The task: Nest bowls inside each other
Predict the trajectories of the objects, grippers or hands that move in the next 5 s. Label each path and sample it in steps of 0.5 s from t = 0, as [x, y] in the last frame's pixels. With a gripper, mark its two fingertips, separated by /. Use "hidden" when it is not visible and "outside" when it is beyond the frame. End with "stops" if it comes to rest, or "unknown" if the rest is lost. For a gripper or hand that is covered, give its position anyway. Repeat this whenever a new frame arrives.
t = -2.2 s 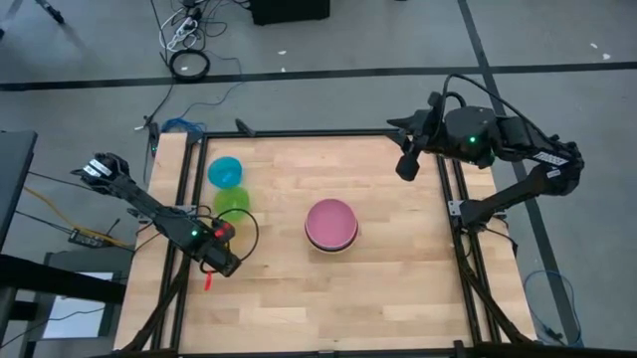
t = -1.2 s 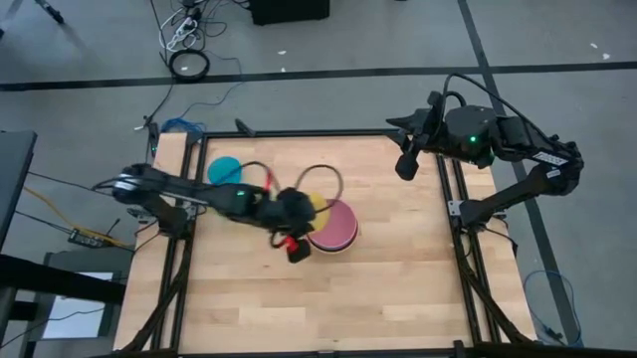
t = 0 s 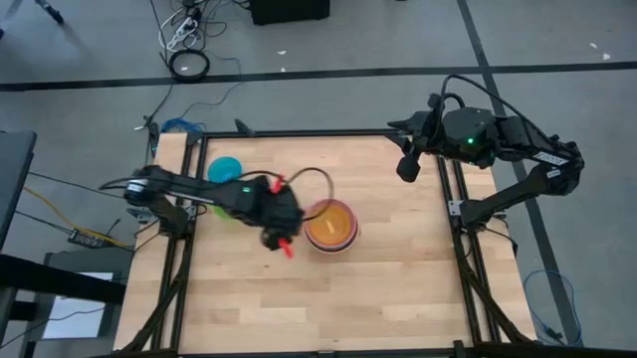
green translucent bowl: [232, 204] [232, 204] [232, 204] [232, 204] [235, 207] [259, 208] [307, 211] [327, 220] stops
robot's left gripper: [276, 204]/[282, 218] [235, 219]/[243, 231] [233, 221]/[239, 232] [232, 211]/[238, 222] [239, 225]/[240, 227] [266, 226]/[266, 226] [308, 225]/[308, 225] [327, 242]/[327, 242] [333, 242]/[333, 243] [333, 232]/[333, 244] [271, 184]/[275, 197]

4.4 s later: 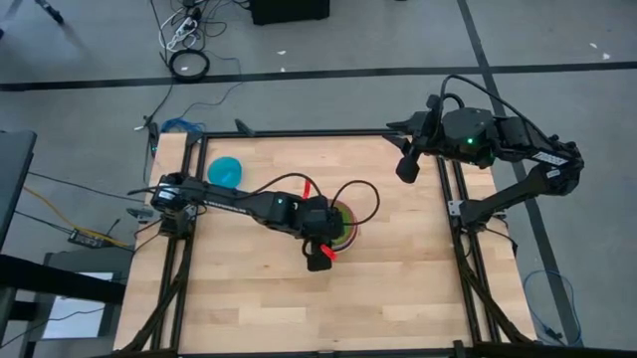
blue translucent bowl: [225, 173] [225, 173] [225, 173] [225, 174] [225, 175] [226, 176] [246, 173] [284, 179] [313, 202] [326, 219] [329, 222]
robot's left gripper: [333, 233]/[333, 243] [276, 188]/[279, 202] [245, 182]/[251, 193] [230, 189]/[239, 197] [231, 178]/[239, 186] [233, 183]/[240, 190] [250, 191]/[250, 191] [299, 186]/[299, 186] [319, 228]/[319, 228] [335, 241]/[335, 241] [333, 236]/[333, 240]

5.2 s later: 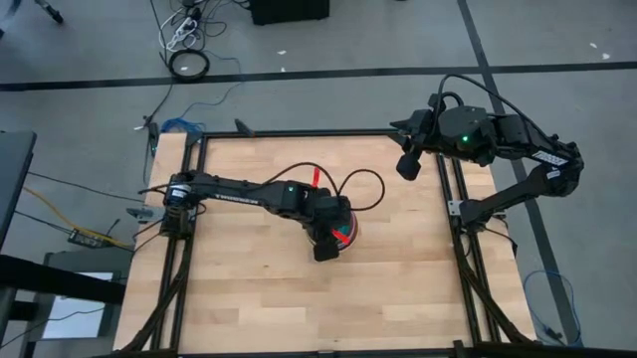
robot's left gripper: [335, 227]/[336, 237] [329, 222]/[331, 234] [327, 231]/[328, 234] [327, 221]/[328, 222] [270, 165]/[271, 166] [228, 184]/[228, 186] [236, 202]/[236, 203] [245, 213]/[245, 214] [252, 216]/[252, 217] [255, 228]/[255, 229] [257, 198]/[257, 199]
robot's right gripper: [387, 134]/[390, 126] [387, 134]/[391, 127] [387, 135]/[391, 127] [387, 135]/[390, 127] [390, 157]/[392, 149] [411, 189]/[412, 182] [394, 196]/[395, 189] [390, 190]/[393, 184] [391, 185]/[394, 180] stops

